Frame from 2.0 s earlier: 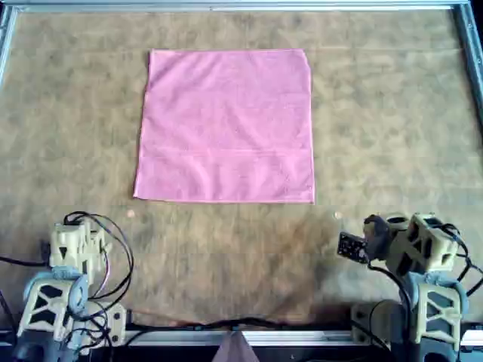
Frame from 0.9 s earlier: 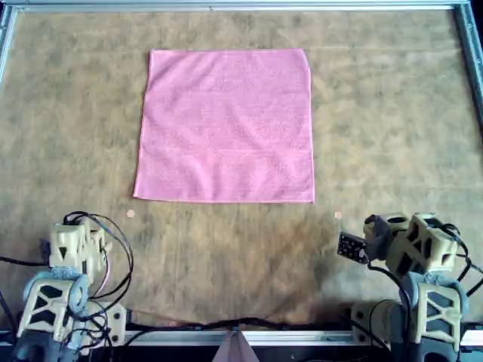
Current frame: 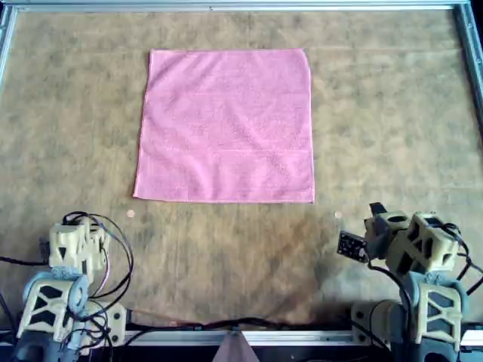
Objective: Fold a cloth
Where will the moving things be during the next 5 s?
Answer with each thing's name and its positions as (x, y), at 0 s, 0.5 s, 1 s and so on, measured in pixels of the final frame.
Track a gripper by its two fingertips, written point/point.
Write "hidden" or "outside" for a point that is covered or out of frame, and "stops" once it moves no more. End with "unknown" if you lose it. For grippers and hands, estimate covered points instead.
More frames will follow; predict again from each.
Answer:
left gripper: (91, 221)/(94, 232) (89, 200)/(93, 215) (117, 200)/(119, 214) (130, 201)/(128, 214) (137, 192)/(135, 207) (144, 183)/(142, 199) (148, 179)/(147, 193) (150, 178)/(150, 188) (151, 182)/(152, 186) (148, 187)/(149, 189) (141, 189)/(143, 192)
right gripper: (374, 204)/(366, 220) (379, 190)/(371, 204) (318, 189)/(323, 203) (311, 199)/(318, 207) (305, 185)/(313, 195) (303, 181)/(311, 193) (301, 178)/(309, 190) (299, 174)/(306, 186) (302, 180)/(305, 184) (307, 184)/(308, 187) (313, 183)/(314, 186)

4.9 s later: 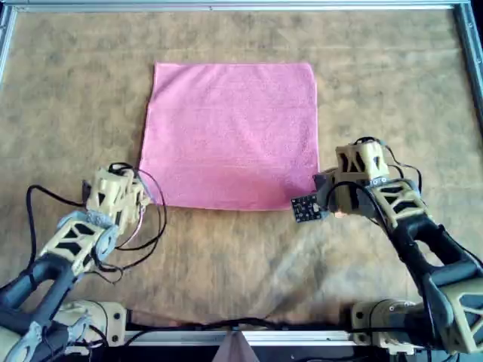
pink cloth: (232, 137) (230, 127) (231, 118) (235, 100) stops
left gripper: (142, 193)/(143, 196) (140, 173)/(142, 176) (164, 134)/(166, 137) (160, 85)/(162, 88) (168, 85)/(170, 88) (149, 82)/(151, 85) (149, 76)/(153, 84) (147, 64)/(153, 78) (125, 58)/(131, 74) (85, 98)/(94, 112) (74, 138)/(84, 146)
right gripper: (314, 189)/(315, 192) (307, 159)/(306, 163) (303, 130)/(302, 134) (314, 79)/(312, 83) (309, 77)/(307, 81) (306, 75)/(304, 78) (315, 69)/(310, 78) (324, 65)/(320, 76) (362, 22)/(354, 37) (371, 86)/(373, 98) (392, 151)/(386, 167)

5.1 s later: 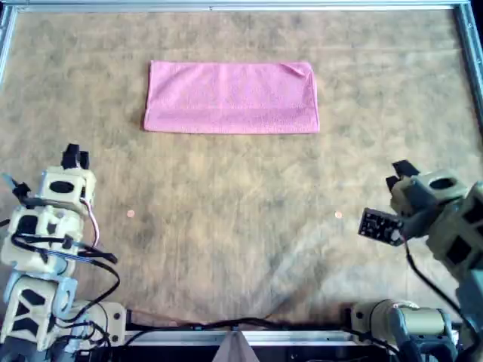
left gripper: (73, 145)/(84, 152) (88, 162)/(99, 173) (87, 173)/(96, 185) (86, 184)/(92, 197) (99, 170)/(104, 186) (122, 136)/(126, 152) (138, 131)/(140, 147) (148, 117)/(150, 133) (154, 110)/(155, 123) (156, 112)/(157, 119) (160, 121)/(162, 125)
right gripper: (398, 162)/(389, 179) (371, 174)/(364, 185) (366, 180)/(359, 191) (361, 185)/(355, 197) (363, 179)/(356, 191) (344, 146)/(340, 164) (321, 136)/(324, 149) (314, 126)/(317, 137) (311, 115)/(314, 126) (309, 114)/(312, 121) (311, 124)/(313, 128)

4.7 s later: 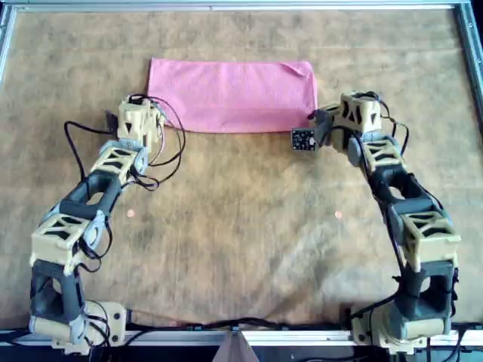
pink cloth: (232, 96) (235, 106) (239, 117) (241, 128) (238, 140) (236, 153) (235, 159) stops
left gripper: (156, 115)/(158, 118) (163, 125)/(165, 129) (170, 136)/(172, 139) (171, 148)/(173, 152) (164, 165)/(165, 170) (157, 182)/(158, 187) (148, 187)/(150, 195) (139, 185)/(142, 198) (109, 175)/(116, 187) (97, 170)/(105, 180) (89, 179)/(96, 191)
right gripper: (309, 116)/(312, 121) (312, 129)/(315, 133) (315, 141)/(317, 145) (317, 152)/(320, 156) (318, 162)/(321, 167) (320, 172)/(322, 177) (322, 181)/(325, 189) (327, 190)/(328, 201) (352, 186)/(348, 198) (370, 174)/(364, 184) (372, 173)/(365, 182)

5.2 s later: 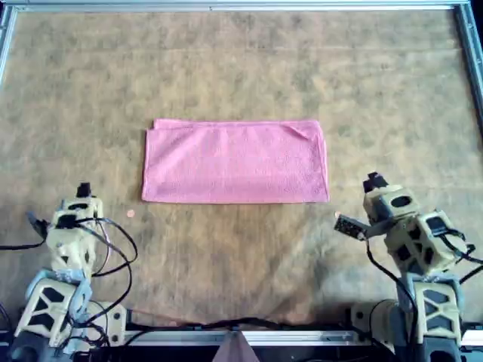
pink cloth: (235, 161) (235, 161) (235, 161) (235, 161) (236, 163) (224, 160) (202, 158) (190, 161) stops
left gripper: (85, 183)/(92, 197) (95, 198)/(99, 212) stops
right gripper: (371, 173)/(365, 183) (331, 202)/(329, 216) (321, 193)/(322, 205) (317, 190)/(320, 198) (316, 191)/(319, 195) (278, 166)/(280, 169) (211, 156)/(212, 159) (165, 162)/(165, 166) (158, 177)/(158, 181) (155, 175)/(159, 183) (170, 168)/(176, 177)

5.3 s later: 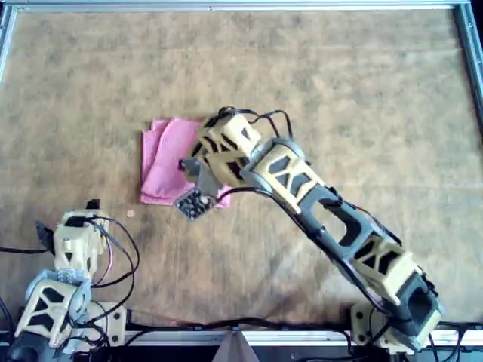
left gripper: (95, 200)/(99, 214) (95, 200)/(99, 214) (96, 200)/(99, 214) (87, 200)/(91, 214) (76, 205)/(80, 217) (76, 222)/(78, 228) (76, 224)/(78, 228) stops
right gripper: (180, 164)/(186, 174) (250, 175)/(255, 184) (321, 187)/(325, 194) (357, 188)/(358, 193) (369, 182)/(366, 186) (373, 180)/(370, 183) (368, 196)/(365, 200) (363, 213)/(361, 217) (361, 219)/(359, 223) stops

